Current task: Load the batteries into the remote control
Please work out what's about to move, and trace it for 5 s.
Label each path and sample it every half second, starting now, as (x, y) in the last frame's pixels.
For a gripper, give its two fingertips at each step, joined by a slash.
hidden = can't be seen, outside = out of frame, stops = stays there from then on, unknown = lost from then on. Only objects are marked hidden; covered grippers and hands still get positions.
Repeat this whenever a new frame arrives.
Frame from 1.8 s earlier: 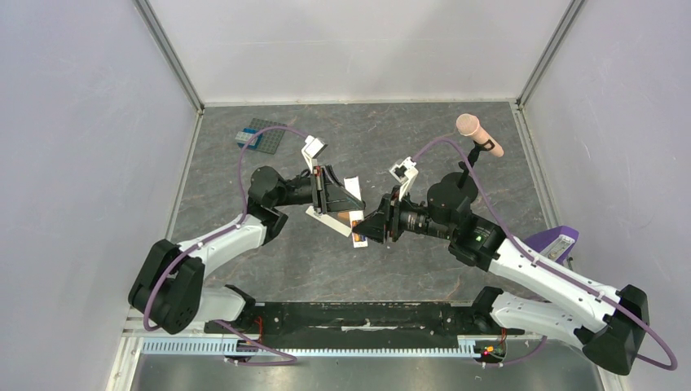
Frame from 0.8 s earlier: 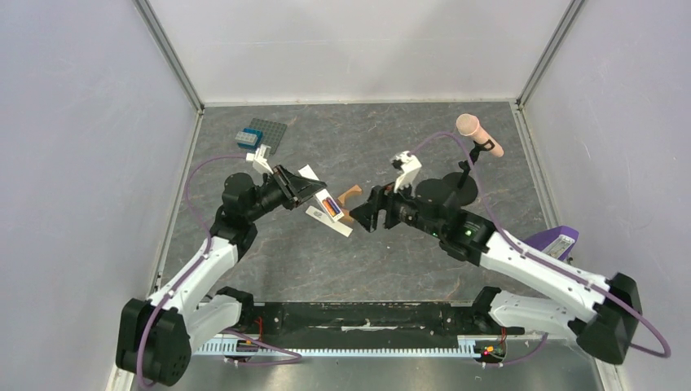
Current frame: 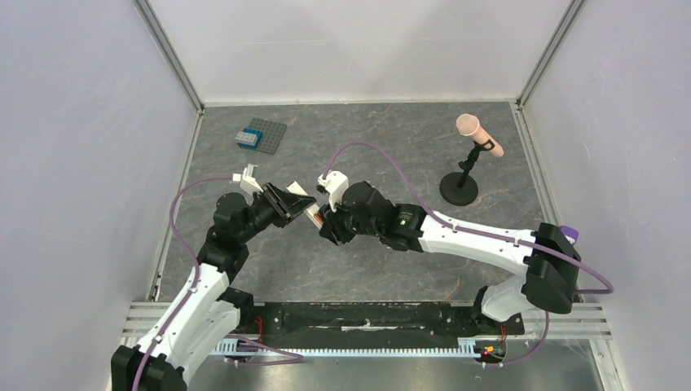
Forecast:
white remote control: (309, 206) (323, 228) (331, 246) (335, 257) stops
robot's left gripper: (311, 201)/(313, 198) (284, 205)/(298, 194) (272, 207)/(287, 196) (272, 206)/(287, 195) (273, 207)/(288, 196) (274, 207)/(289, 197) (279, 208)/(294, 198) stops
robot's right gripper: (322, 231)/(328, 224) (337, 243)/(343, 236) (356, 267)/(359, 259) (351, 271)/(357, 250) (339, 241)/(350, 223) (340, 224)/(343, 221) (346, 212)/(349, 209) (336, 212)/(337, 211) (347, 222)/(347, 222) (348, 218)/(361, 211) (334, 232)/(346, 219)

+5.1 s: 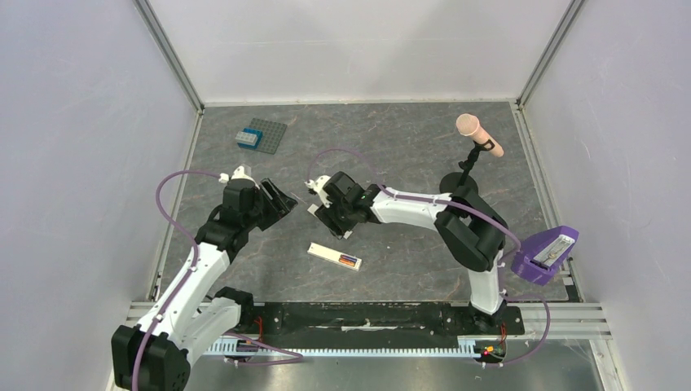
robot's left gripper: (280, 212)/(294, 202) (278, 212)/(292, 201) (279, 216)/(293, 206) (291, 226)/(305, 215) (293, 222)/(306, 211) (294, 222)/(306, 212) (299, 221)/(311, 211) (309, 221)/(320, 212) (304, 220)/(315, 210) (303, 220)/(314, 210) (318, 218)/(329, 209)

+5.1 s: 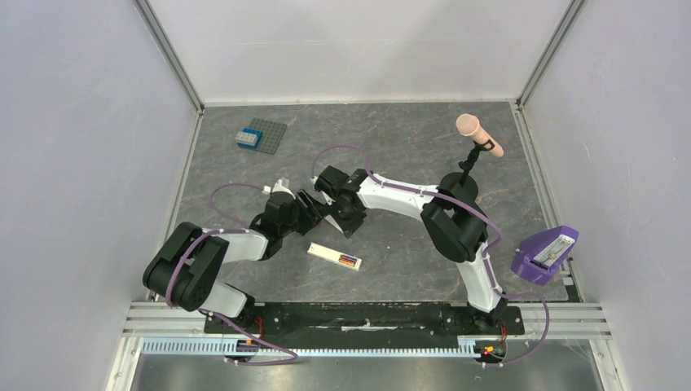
white battery cover: (334, 220) (334, 220) (332, 218) (334, 219) (337, 222) (341, 225) (337, 221) (335, 222) (331, 212) (323, 192) (321, 186)
robot's left gripper: (321, 218)/(331, 209) (322, 216)/(331, 208) (306, 220)/(314, 212) (302, 221)/(310, 212) (311, 221)/(319, 212) (322, 219)/(330, 212) (330, 218)/(336, 212) (336, 219)/(336, 219) (333, 201)/(333, 201) (323, 184)/(323, 184) (322, 179)/(322, 179)
robot's right gripper: (347, 234)/(350, 233) (346, 235)/(353, 231) (340, 230)/(352, 221) (342, 230)/(348, 226) (352, 238)/(357, 233) (351, 237)/(356, 233) (345, 234)/(350, 230) (345, 239)/(353, 234) (346, 222)/(365, 218) (340, 200)/(349, 204) (333, 195)/(335, 201)

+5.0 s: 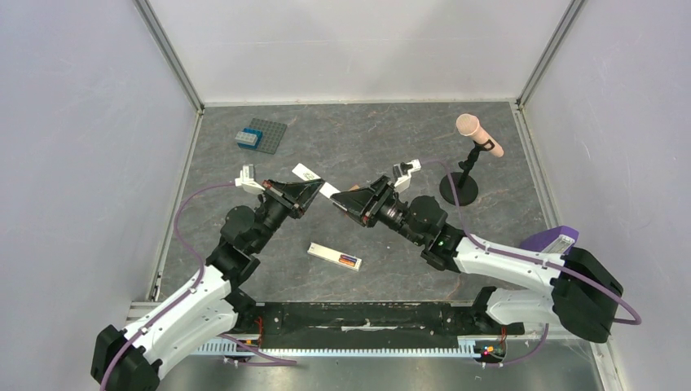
white battery cover: (321, 186) (319, 189) (330, 215) (342, 241) (334, 253) stops
robot's left gripper: (322, 179)/(322, 179) (319, 183)/(319, 183) (322, 200)/(325, 194) (294, 233)/(306, 225) (292, 255)/(304, 247) stops
robot's right gripper: (332, 197)/(333, 202) (333, 199)/(334, 202) (340, 207)/(340, 207) (356, 245)/(356, 246) (346, 257)/(346, 257) stops

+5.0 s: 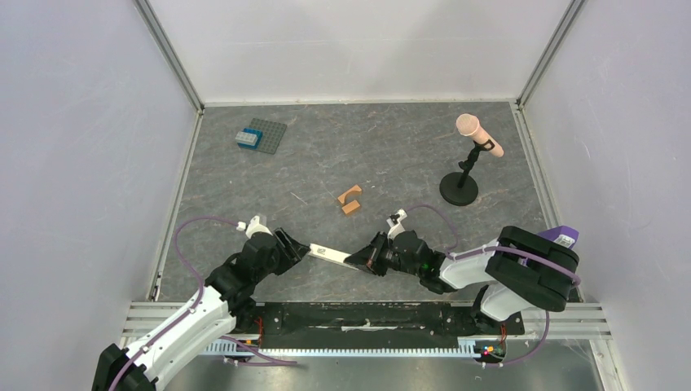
robot's left gripper: (296, 257)/(308, 248) (296, 258)/(308, 249) (297, 256)/(309, 248) (298, 257)/(309, 248) (303, 253)/(314, 245) (305, 254)/(317, 247) (307, 254)/(318, 249) (308, 254)/(318, 248) (309, 253)/(316, 249) stops
robot's right gripper: (346, 261)/(346, 261) (345, 263)/(346, 263) (346, 260)/(346, 260) (348, 263)/(349, 263) (348, 262)/(348, 262) (348, 262)/(349, 262) (348, 262)/(349, 262) (350, 261)/(350, 261) (350, 261)/(351, 262) (351, 262)/(356, 265) (360, 266)/(366, 270)

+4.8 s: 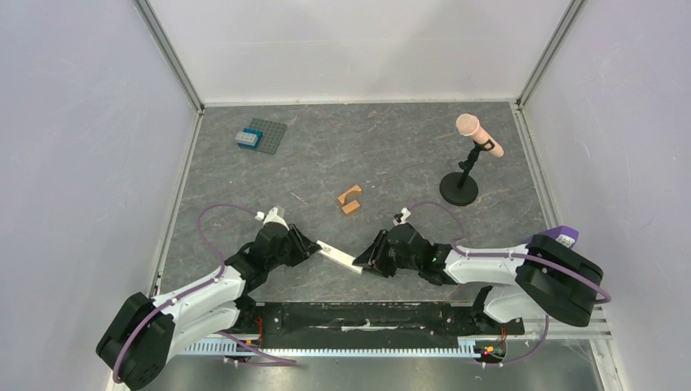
white remote control: (339, 257) (340, 257) (340, 257) (339, 257) (338, 256) (336, 255) (336, 255) (332, 251) (328, 245) (326, 240) (325, 234)
white battery cover: (339, 257) (340, 257) (340, 257) (339, 257) (338, 256) (336, 255) (336, 255) (332, 251) (328, 245) (326, 239) (325, 234)
robot's left gripper: (314, 250)/(318, 248) (314, 250)/(318, 248) (314, 249)/(318, 247) (314, 249)/(318, 247) (313, 249)/(317, 246) (312, 247)/(316, 244) (312, 246)/(316, 244) (303, 246)/(312, 243) (302, 244)/(310, 241) (298, 246)/(312, 241) (296, 243)/(310, 238)
robot's right gripper: (355, 262)/(360, 266) (364, 269)/(370, 273) (362, 269)/(369, 274) (352, 262)/(363, 269) (353, 264)/(362, 270) (349, 264)/(359, 269) (351, 265)/(358, 269) (350, 259)/(357, 262) (348, 250)/(355, 250) (346, 237)/(352, 236) (343, 232)/(349, 231)

